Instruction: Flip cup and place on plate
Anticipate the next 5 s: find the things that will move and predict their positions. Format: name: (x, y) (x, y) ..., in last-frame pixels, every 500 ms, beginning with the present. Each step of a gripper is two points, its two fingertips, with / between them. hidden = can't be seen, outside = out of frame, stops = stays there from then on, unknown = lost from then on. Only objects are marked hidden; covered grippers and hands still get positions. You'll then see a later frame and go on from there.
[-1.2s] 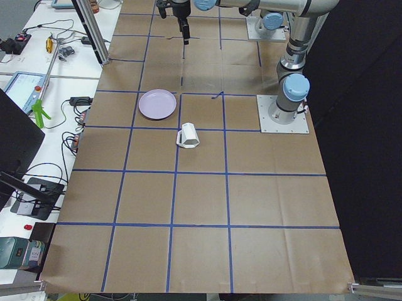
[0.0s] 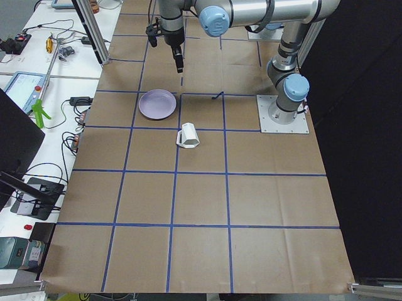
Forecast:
white faceted cup: (188, 135) (188, 135) (188, 135) (188, 135) (188, 135) (188, 135) (188, 135) (188, 135) (187, 129) (187, 118) (180, 106)
black robot gripper: (180, 72)/(181, 66) (189, 117)/(189, 111) (191, 138)/(191, 132) (189, 137)/(189, 136) (186, 133)/(187, 138) (185, 131)/(186, 138) (187, 131)/(188, 137) (188, 132)/(189, 135) (188, 125)/(189, 127) (187, 113)/(188, 116) (181, 100)/(181, 102)

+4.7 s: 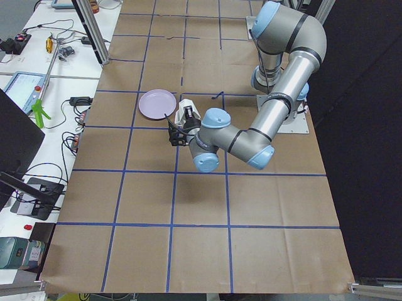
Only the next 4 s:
white faceted cup: (187, 113) (174, 99) (162, 85) (158, 92) (156, 99) stops
black robot gripper: (187, 108)/(188, 110) (175, 93)/(175, 94) (163, 79)/(163, 77) (159, 85)/(159, 83) (157, 91)/(157, 89) (163, 82)/(163, 78) (169, 73)/(170, 67) (180, 60)/(181, 54) (190, 49)/(190, 44)

